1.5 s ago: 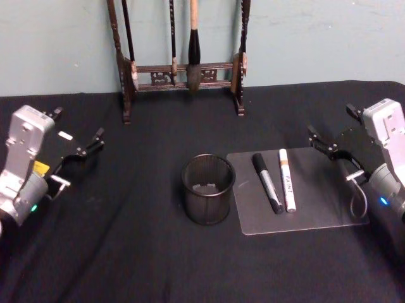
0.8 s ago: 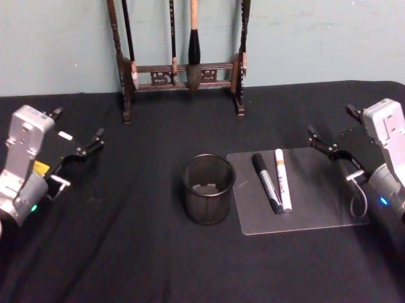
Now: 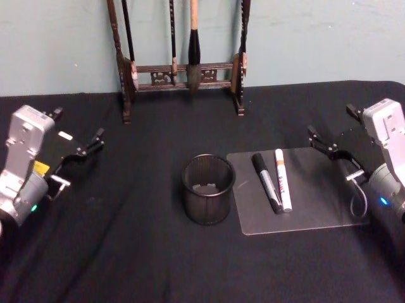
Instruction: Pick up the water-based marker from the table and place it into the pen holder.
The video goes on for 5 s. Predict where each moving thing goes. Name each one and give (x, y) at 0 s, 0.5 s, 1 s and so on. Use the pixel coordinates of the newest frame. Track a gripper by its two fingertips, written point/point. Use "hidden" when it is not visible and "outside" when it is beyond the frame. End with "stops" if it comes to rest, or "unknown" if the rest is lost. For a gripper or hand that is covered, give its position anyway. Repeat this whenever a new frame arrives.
robot's right gripper: (313, 132)/(349, 111) (309, 132)/(345, 112) (295, 138)/(330, 122) (285, 147)/(319, 133) (278, 157)/(311, 143) (274, 169)/(306, 154) (274, 172)/(306, 158) (275, 174)/(307, 159) (275, 175)/(307, 161) stops

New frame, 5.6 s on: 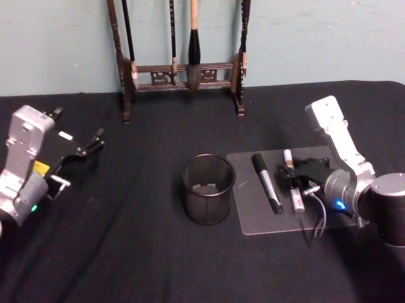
white paint marker: (294, 181) (299, 178) (298, 175) (289, 142) (273, 124) (247, 129) (220, 134) (203, 138) (202, 142) (196, 171) (201, 175)
robot's right gripper: (285, 170)/(296, 165) (288, 169)/(294, 166) (287, 165)/(293, 162) (285, 132)/(291, 129) (264, 99)/(270, 96) (222, 93)/(228, 89) (197, 113)/(202, 109) (192, 126)/(198, 122) (191, 129)/(197, 125) (186, 131)/(199, 121) (179, 136)/(206, 116)

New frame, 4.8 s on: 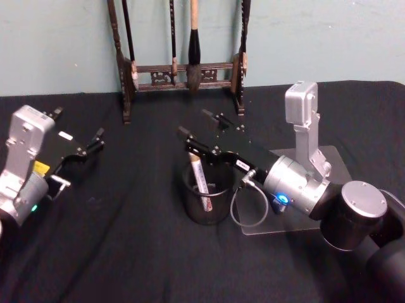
white paint marker: (199, 176) (204, 173) stops
robot's right gripper: (182, 134)/(203, 118) (183, 124)/(212, 103) (233, 95)/(266, 77) (262, 139)/(295, 124) (256, 170)/(286, 153) (251, 176)/(281, 159) (248, 177)/(278, 160) (248, 179)/(277, 162) (247, 180)/(277, 163) (251, 177)/(272, 165) (259, 173)/(266, 169)

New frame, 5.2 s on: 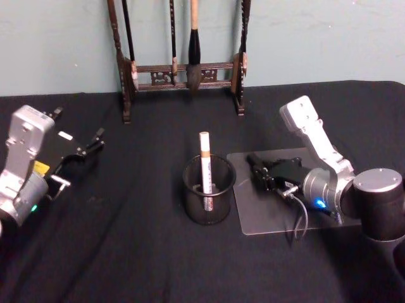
white paint marker: (206, 172) (206, 172) (206, 172) (206, 172) (207, 172) (208, 171) (211, 171) (217, 172) stops
black marker: (270, 179) (265, 138) (242, 117) (216, 127) (205, 146) (201, 163) (202, 176) (206, 177) stops
robot's right gripper: (259, 171)/(266, 167) (254, 128)/(261, 124) (229, 96)/(237, 91) (200, 117)/(208, 112) (192, 130)/(200, 124) (189, 136)/(197, 130) (185, 137)/(199, 126) (178, 143)/(206, 120) (212, 97)/(246, 74) (282, 106)/(319, 90) (291, 140)/(326, 125)

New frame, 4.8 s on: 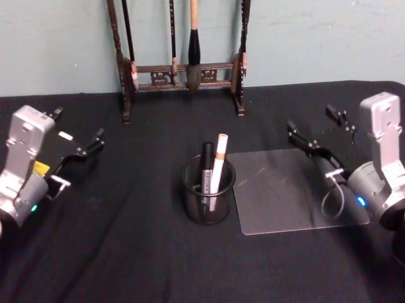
robot's right gripper: (291, 130)/(328, 115) (286, 149)/(321, 135) stops

